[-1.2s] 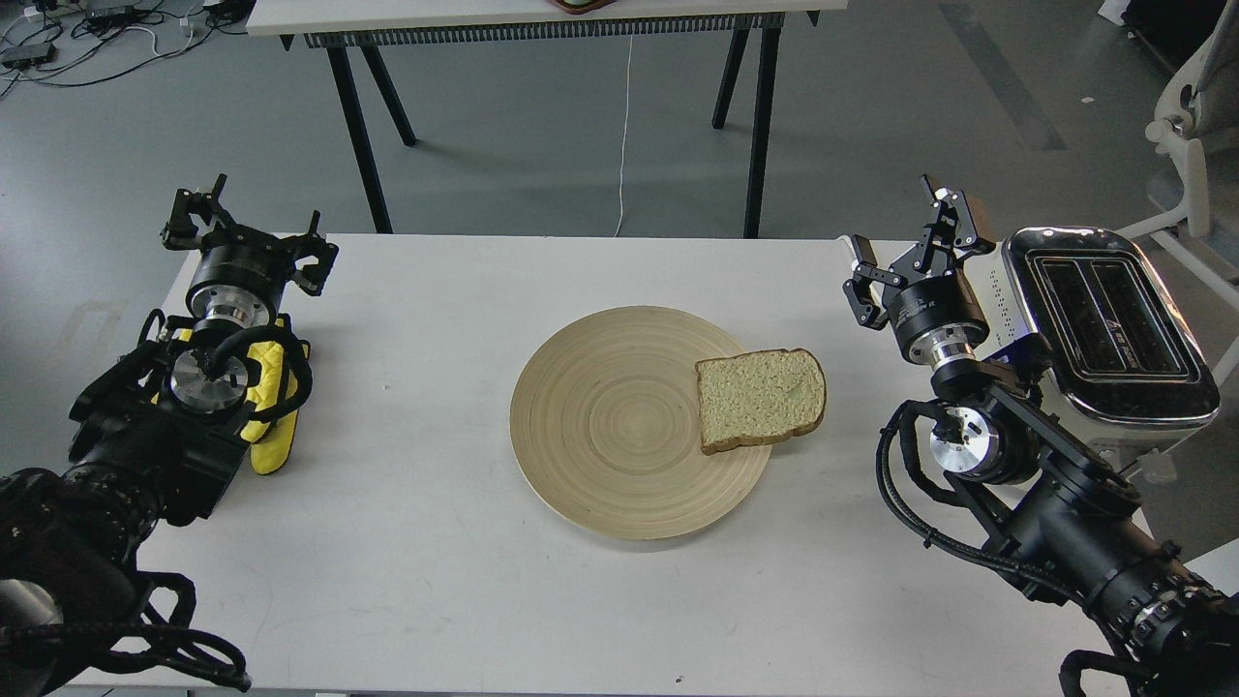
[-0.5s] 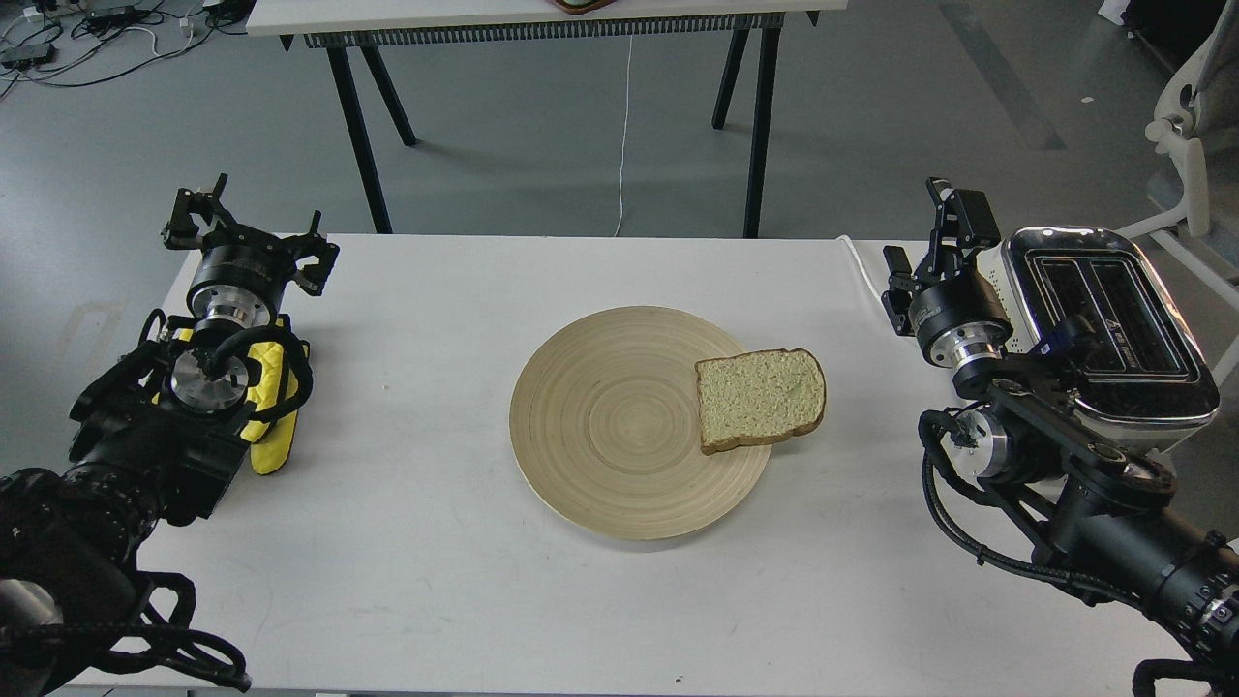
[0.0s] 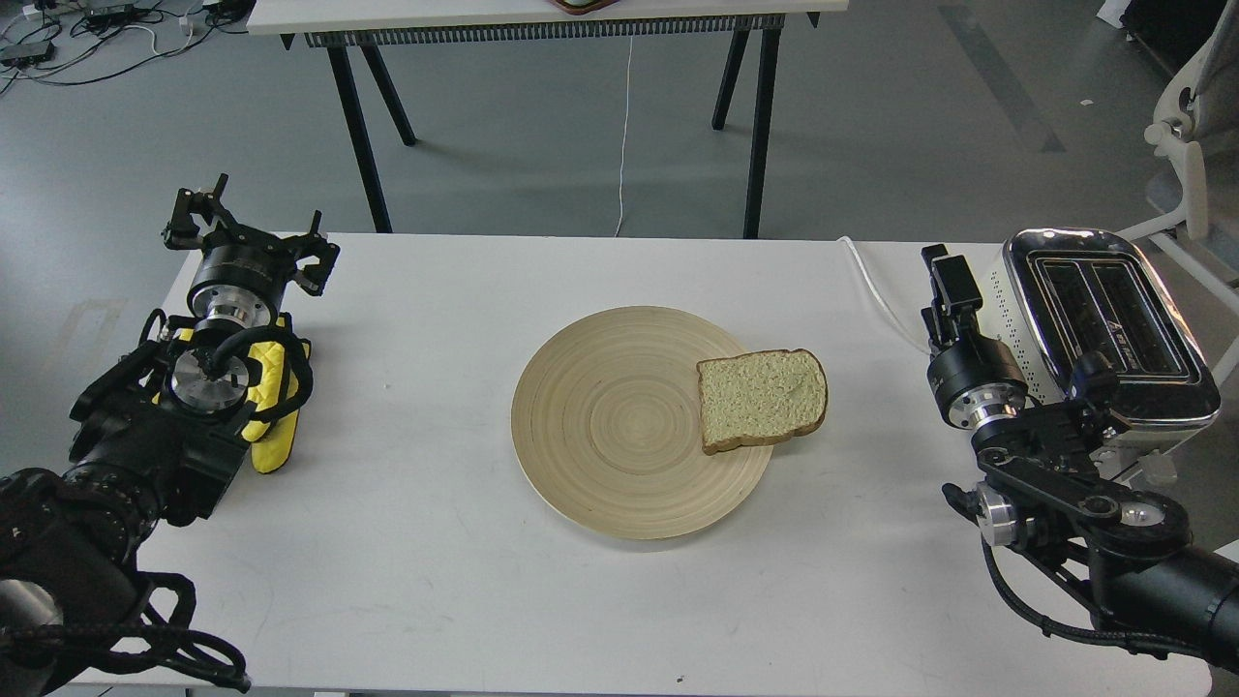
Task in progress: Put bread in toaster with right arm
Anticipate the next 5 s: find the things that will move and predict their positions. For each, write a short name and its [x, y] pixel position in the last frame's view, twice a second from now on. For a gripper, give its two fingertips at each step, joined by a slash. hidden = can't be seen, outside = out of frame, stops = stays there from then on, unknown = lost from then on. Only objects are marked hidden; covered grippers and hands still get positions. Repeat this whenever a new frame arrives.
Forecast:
slice of bread: [761, 399] [761, 399] [759, 399] [754, 394] [1024, 274] [1213, 220] [1191, 286] [1159, 297] [1127, 298] hidden hidden
robot's right gripper: [928, 259]/[929, 312] [826, 330]/[838, 372] [815, 362]/[822, 381] [810, 367]/[810, 367] [1093, 178]/[1093, 178] outside outside outside [1177, 251]/[1197, 281] [1130, 205]/[1150, 256] [1069, 39]/[1007, 117]

